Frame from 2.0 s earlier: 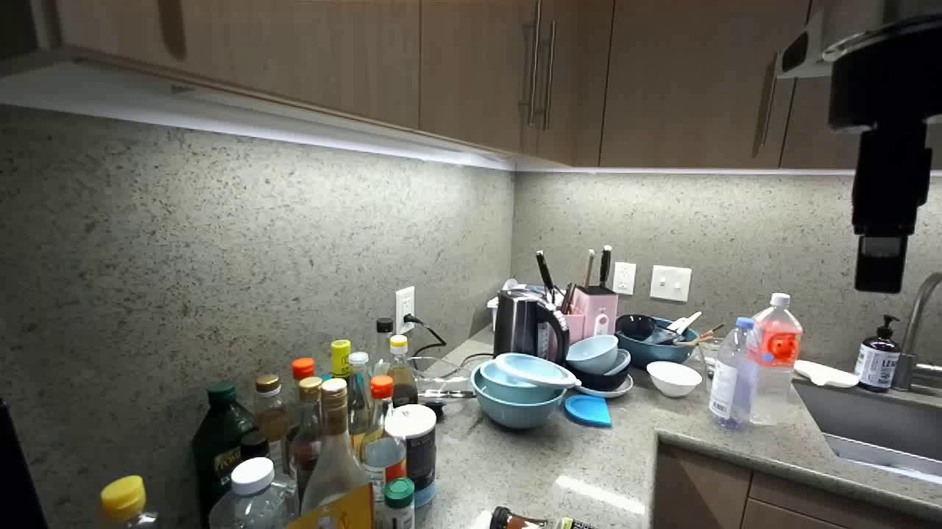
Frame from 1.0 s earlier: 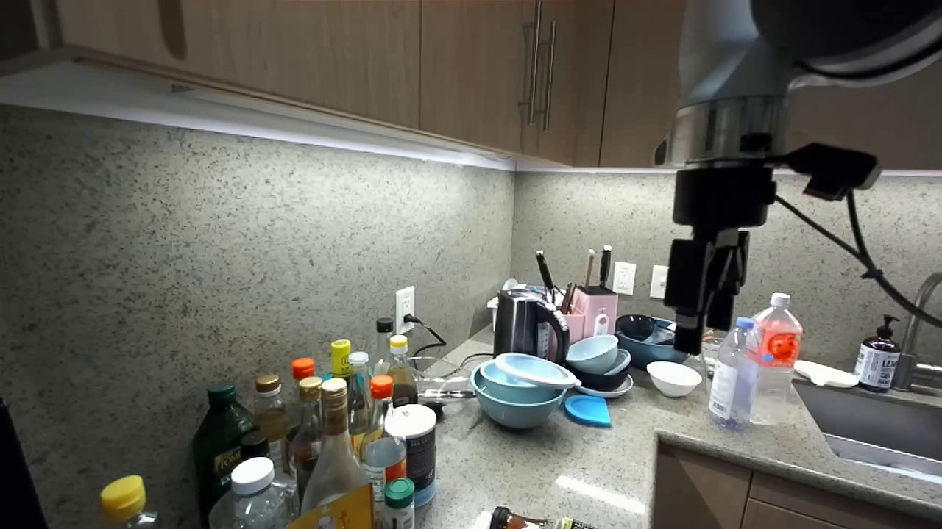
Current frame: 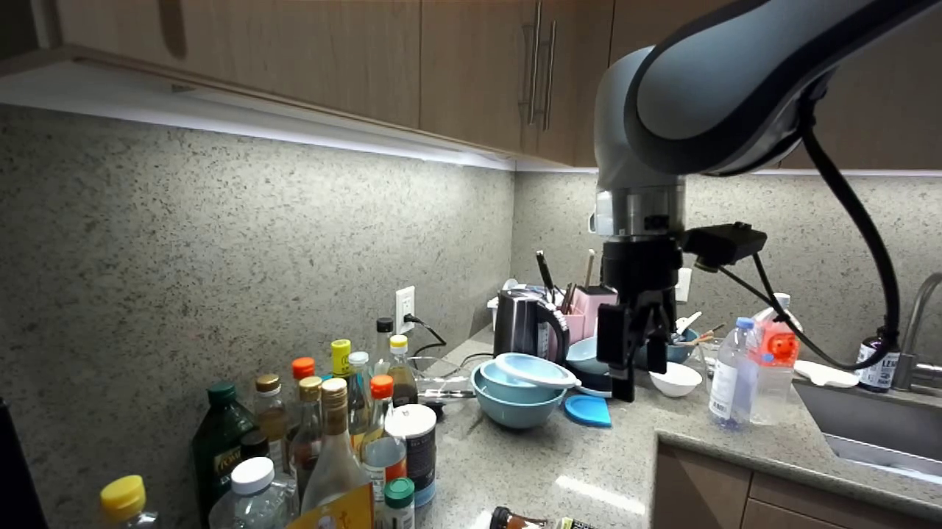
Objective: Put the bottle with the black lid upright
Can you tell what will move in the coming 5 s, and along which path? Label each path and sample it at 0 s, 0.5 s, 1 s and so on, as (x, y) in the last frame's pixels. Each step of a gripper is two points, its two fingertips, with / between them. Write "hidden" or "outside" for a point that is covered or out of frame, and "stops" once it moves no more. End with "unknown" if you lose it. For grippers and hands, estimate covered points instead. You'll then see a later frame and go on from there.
gripper: (657, 373)/(625, 399) (620, 415)/(585, 442) (607, 434)/(572, 460) (602, 439)/(567, 465) (584, 464)/(548, 490) (577, 476)/(541, 504) (575, 485)/(540, 514) (570, 495)/(535, 524) (560, 506)/outside (571, 507)/outside (585, 505)/outside

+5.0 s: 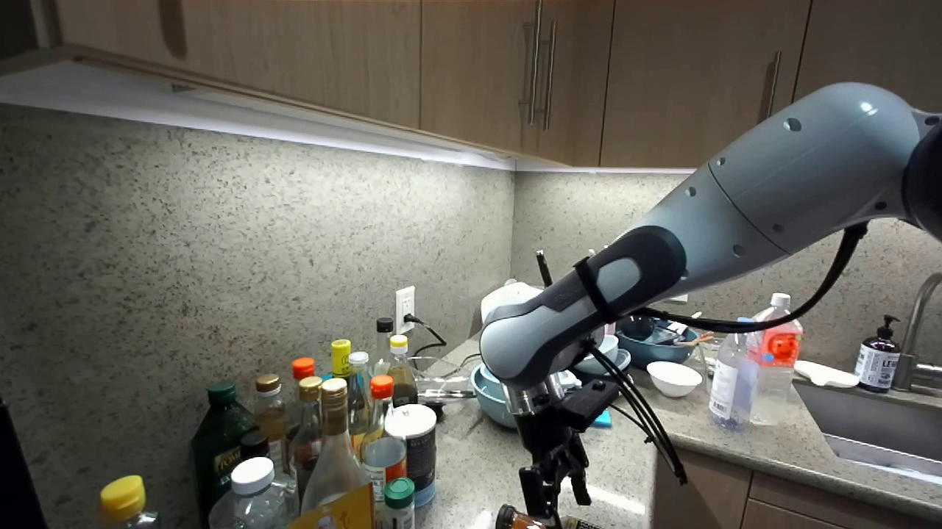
brown sauce bottle with black lid: (559, 528) (559, 528) (559, 528) (556, 527) (538, 525) (485, 515) (474, 510) (460, 501) (450, 491) (444, 481) (439, 474)
clear bottle with orange cap and label: (383, 457) (383, 457) (383, 457) (383, 457) (383, 457) (381, 457) (373, 457) (367, 459) stops
gripper: (585, 505)/outside (573, 527)/outside outside outside (536, 523)/outside (472, 508)/outside (462, 507)/outside (452, 502)/(438, 517) (443, 487)/(431, 496) (429, 472)/(417, 480) (427, 461)/(419, 469)

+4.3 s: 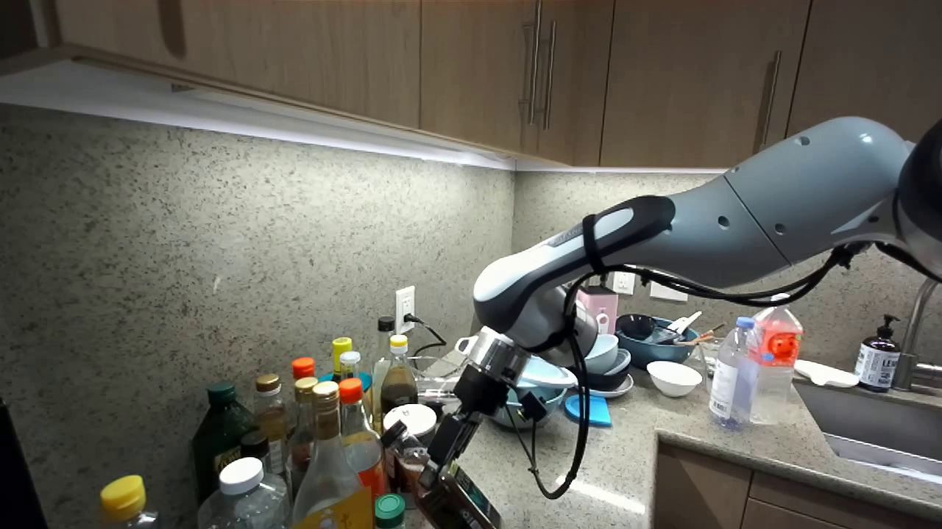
brown sauce bottle with black lid: (446, 485) (441, 477) (436, 470) (431, 463) (427, 460) (423, 473) (427, 483) stops
gripper: (437, 480)/(424, 487) (426, 465)/(416, 473) (426, 455)/(420, 464) (423, 439)/(421, 450) (422, 436)/(421, 446) (415, 444)/(411, 454) (416, 424)/(409, 436) stops

